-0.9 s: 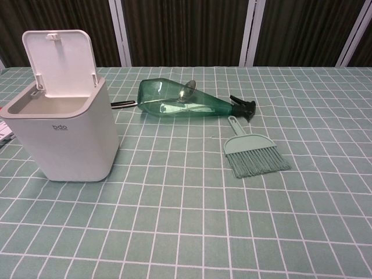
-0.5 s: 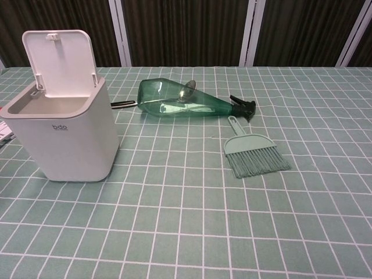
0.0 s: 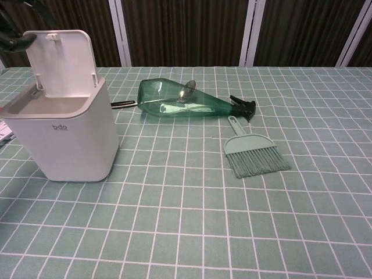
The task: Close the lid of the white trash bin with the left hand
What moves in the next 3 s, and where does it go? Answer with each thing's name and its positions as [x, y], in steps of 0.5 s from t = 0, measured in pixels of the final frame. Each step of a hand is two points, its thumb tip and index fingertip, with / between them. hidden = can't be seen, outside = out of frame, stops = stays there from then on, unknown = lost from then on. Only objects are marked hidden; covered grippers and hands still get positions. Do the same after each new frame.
white trash bin lid: [61, 63] [60, 64] [56, 67] [46, 83] [57, 95] stops
left robot hand: [35, 37]/[57, 27] [45, 37]/[66, 28] [23, 38]/[52, 37] [1, 65]/[42, 80] [10, 91]/[52, 105] [11, 87]/[57, 94] outside

